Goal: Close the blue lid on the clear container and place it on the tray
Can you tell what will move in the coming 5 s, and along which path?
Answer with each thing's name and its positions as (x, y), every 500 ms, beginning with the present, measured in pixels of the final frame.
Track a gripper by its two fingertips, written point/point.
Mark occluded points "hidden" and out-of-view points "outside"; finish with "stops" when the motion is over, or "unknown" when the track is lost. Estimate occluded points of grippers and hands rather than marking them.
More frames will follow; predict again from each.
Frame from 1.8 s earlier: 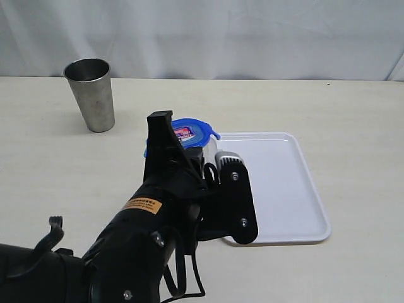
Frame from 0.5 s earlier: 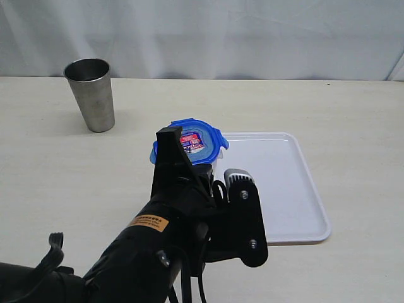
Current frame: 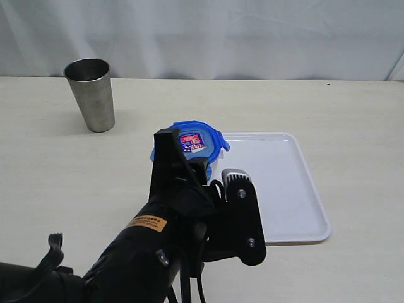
robot's left gripper: (202, 160)/(208, 188) (184, 158)/(193, 193) (158, 158)/(169, 192) (128, 137)/(145, 170) (63, 108)/(88, 137) (14, 68)/(53, 85) (85, 68)/(85, 69) (105, 60)/(105, 60) (121, 114)/(121, 114) (120, 124)/(120, 124) (120, 137)/(120, 137)
robot's right gripper: outside outside outside outside outside outside outside outside outside outside (288, 85)/(290, 84)

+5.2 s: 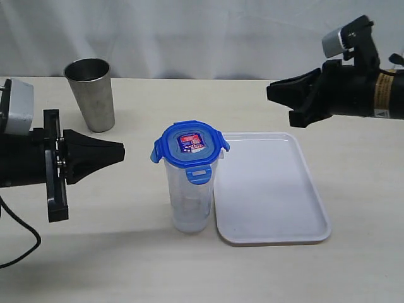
robot's left gripper: (126, 152)/(126, 152) (149, 177)/(149, 177) (149, 173)/(149, 173) (149, 174)/(149, 174) (150, 174)/(150, 174) (149, 170)/(149, 170) (149, 170)/(149, 170) (149, 169)/(149, 169) (148, 166)/(148, 166) stops
robot's right gripper: (264, 93)/(266, 92) (231, 116)/(232, 115) (223, 117)/(224, 116) (222, 127)/(223, 126) (218, 138)/(218, 136) (219, 144)/(220, 142) (221, 145)/(221, 143) (222, 150)/(222, 148) (224, 144)/(224, 142) (222, 148)/(222, 146) (227, 146)/(227, 144)

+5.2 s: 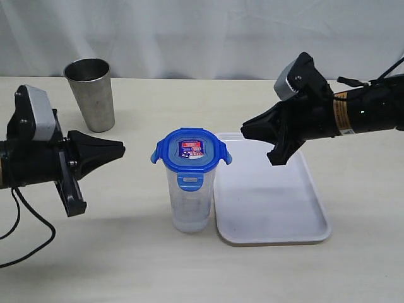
blue lid: (191, 151) (191, 151) (193, 150) (195, 150) (199, 149) (201, 148) (201, 148) (201, 148) (201, 147) (155, 118) (156, 118)
clear plastic container: (191, 189) (191, 189) (193, 189) (195, 188) (198, 187) (199, 187) (199, 187) (199, 186) (199, 186) (159, 156) (160, 156)
robot's left gripper: (127, 152)/(127, 152) (131, 176)/(131, 177) (122, 146)/(141, 191) (145, 152)/(165, 198) (169, 156)/(184, 204) (180, 159)/(192, 208) (196, 157)/(209, 206) (204, 162)/(218, 210) (205, 166)/(216, 202) (163, 140)/(179, 168) (162, 140)/(179, 167)
robot's right gripper: (240, 133)/(241, 132) (245, 127)/(246, 126) (245, 127)/(246, 126) (245, 127)/(246, 126) (245, 127)/(246, 126) (245, 127)/(246, 126) (245, 127)/(246, 126) (245, 127)/(246, 126) (249, 103)/(260, 97) outside (208, 40)/(230, 42)

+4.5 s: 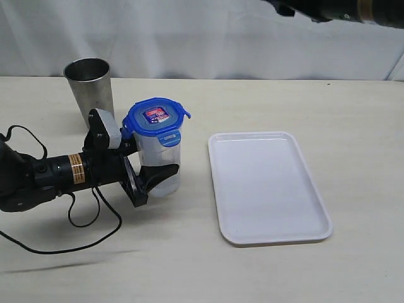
blue lid: (155, 118) (156, 118) (156, 118) (155, 118) (151, 118) (145, 119) (151, 119) (154, 118) (153, 117) (148, 117) (144, 116)
clear plastic container: (159, 156) (160, 156) (160, 156) (159, 156) (157, 155) (155, 154) (156, 155) (157, 155) (156, 155) (153, 154) (150, 151)
robot's left gripper: (163, 140)/(179, 168) (162, 140)/(179, 167) (162, 140)/(179, 167) (162, 140)/(179, 167) (162, 140)/(178, 167) (160, 139)/(176, 165) (161, 140)/(177, 167) (161, 141)/(177, 168) (161, 141)/(177, 168) (158, 140)/(175, 165) (156, 137)/(173, 161)
robot's right gripper: outside (208, 40)/(230, 42) (165, 102)/(188, 98) (163, 118)/(182, 113) (159, 123)/(178, 119) (144, 131)/(163, 131) (162, 123)/(179, 124) (161, 95)/(181, 89) (160, 127)/(163, 102) (162, 151)/(158, 123) (159, 147)/(154, 128)

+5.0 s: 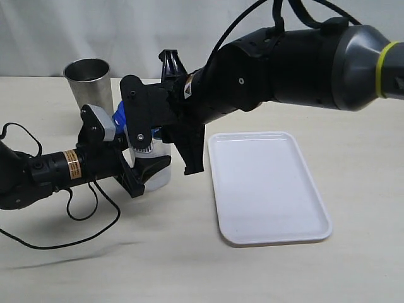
blue lid: (144, 116) (144, 116) (144, 117) (165, 145) (166, 153) (165, 155) (165, 160) (165, 160) (171, 168) (168, 139) (172, 124)
clear plastic container: (150, 151) (149, 151) (149, 151) (158, 158) (159, 163) (158, 163) (158, 166) (158, 166) (162, 168) (158, 156) (156, 149)
robot's left gripper: (156, 137)/(173, 161) (152, 135)/(170, 158) (153, 133)/(171, 159) (167, 137)/(176, 174) (171, 143)/(179, 181) (172, 143)/(178, 181) (172, 145)/(179, 183) (172, 145)/(179, 183) (170, 142)/(178, 184) (161, 131)/(175, 164) (161, 129)/(177, 159)
robot's right gripper: (159, 147)/(154, 128) (152, 143)/(149, 125) (149, 146)/(147, 119) (138, 79)/(148, 45) (165, 132)/(165, 107) (163, 148)/(161, 124) (165, 157)/(163, 138) (165, 160)/(164, 141) (173, 172)/(172, 155) (159, 103)/(168, 88) (167, 113)/(169, 111)

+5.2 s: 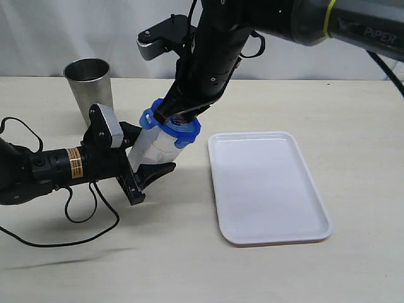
blue lid: (174, 120) (179, 120) (179, 116) (175, 119) (172, 117) (169, 115) (167, 116) (169, 117) (168, 104) (233, 109) (249, 150)
clear plastic container: (156, 148) (158, 147) (158, 144) (156, 146) (155, 145) (153, 143) (155, 148) (157, 148) (156, 135) (206, 114) (221, 126)
robot's left gripper: (161, 134)/(176, 164) (161, 135)/(176, 164) (161, 132)/(176, 161) (159, 135)/(175, 164) (158, 134)/(174, 162) (157, 133)/(174, 161) (161, 132)/(177, 161) (165, 129)/(179, 161) (164, 122)/(179, 155) (213, 93)/(216, 131) (233, 110)/(213, 140)
robot's right gripper: (184, 120)/(186, 119) (181, 105)/(187, 100) (135, 107)/(159, 97) (140, 127)/(156, 117) (142, 131)/(158, 118) (142, 134)/(153, 118) (128, 109)/(147, 85) (178, 26)/(183, 22) outside outside outside

